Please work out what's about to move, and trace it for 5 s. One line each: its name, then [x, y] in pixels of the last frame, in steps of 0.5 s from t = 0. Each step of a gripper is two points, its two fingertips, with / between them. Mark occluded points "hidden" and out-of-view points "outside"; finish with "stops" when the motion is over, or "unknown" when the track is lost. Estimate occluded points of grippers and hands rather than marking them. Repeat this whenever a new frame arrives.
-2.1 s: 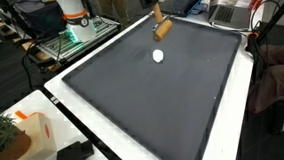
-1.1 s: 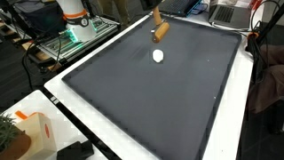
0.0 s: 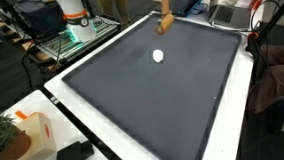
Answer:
wooden dough roller: [165, 19] [169, 18] [173, 17] [176, 20] [176, 24] [175, 26] [175, 29] [174, 32] [174, 33] [174, 33] [175, 36]
gripper: outside outside outside outside outside outside outside [181, 4]/[189, 0] [181, 9]/[189, 4] [183, 9]/[191, 5] [185, 17]/[192, 13]

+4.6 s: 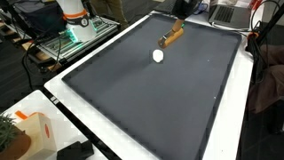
wooden dough roller: [173, 33] [175, 37] [177, 40] [177, 44] [178, 49] [178, 51] [174, 51] [174, 49] [175, 46] [174, 38] [174, 30]
gripper: [183, 10]/[191, 6] [186, 18]/[193, 14] [188, 21]/[195, 16] [187, 27]/[194, 23] [187, 35]/[194, 30] [187, 38]/[194, 34] [184, 40]/[190, 36] [181, 40]/[188, 37] [185, 32]/[192, 28] [186, 18]/[196, 13] [182, 4]/outside

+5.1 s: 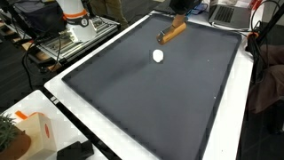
wooden dough roller: [173, 29] [179, 26] [177, 21] [168, 17] [174, 19] [167, 23] [146, 26] [146, 28] [142, 35] [139, 38] [138, 47]
gripper: [182, 4]/outside [192, 3]/outside outside outside outside outside outside [132, 1]/outside [132, 12]/[146, 8] [127, 20]/[140, 18] [131, 23]/[143, 21]

